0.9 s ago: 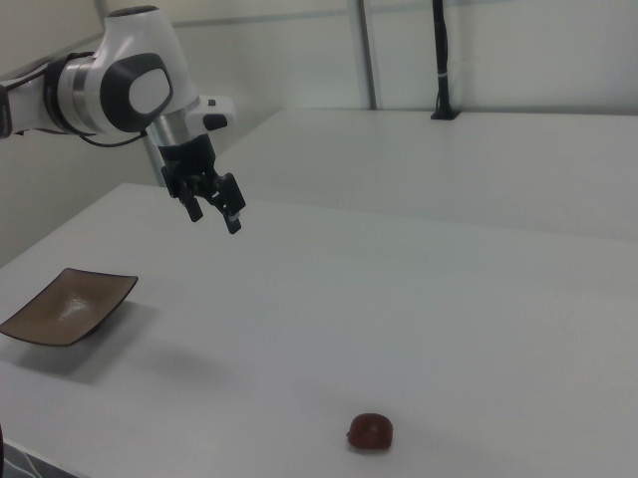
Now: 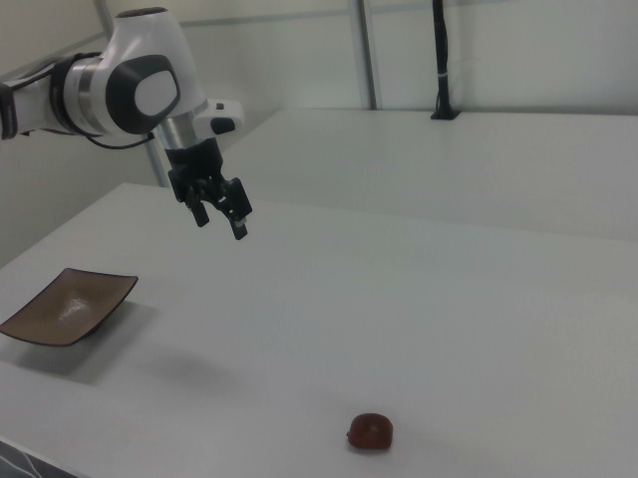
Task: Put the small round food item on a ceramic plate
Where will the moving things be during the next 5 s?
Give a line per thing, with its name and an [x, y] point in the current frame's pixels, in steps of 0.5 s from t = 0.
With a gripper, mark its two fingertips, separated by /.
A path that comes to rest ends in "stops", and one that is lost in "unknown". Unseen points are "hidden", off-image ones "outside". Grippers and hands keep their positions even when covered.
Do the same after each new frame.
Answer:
small round reddish-brown food item: [371, 431] [371, 431] [371, 431] [371, 431] [371, 431] [371, 431] [371, 431] [366, 403] [361, 373] [354, 342] [271, 308]
gripper: [242, 237]/[208, 226] [296, 301]/[265, 282] [347, 368]/[317, 337] [371, 411]/[359, 367] [368, 429]/[370, 381] [371, 439]/[375, 391] [378, 457]/[381, 413] [380, 448]/[381, 429] [389, 422]/[389, 409] [363, 351]/[362, 340] [270, 292]/[269, 283]

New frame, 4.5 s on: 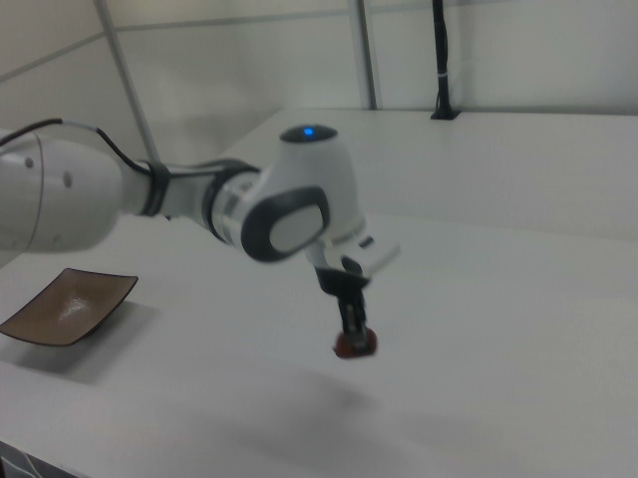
small round reddish-brown food item: [356, 343] [273, 309] [191, 275] [115, 248] [88, 271] [76, 295] [67, 313] stops
gripper: [366, 354]/[365, 343] [272, 293]/[272, 284] [192, 269]/[193, 261] [120, 251]/[121, 242] [90, 272]/[88, 255] [80, 273]/[77, 243] [98, 273]/[80, 253] [152, 270]/[121, 268] [207, 255]/[176, 251] [251, 242]/[220, 230] [253, 242]/[221, 228]

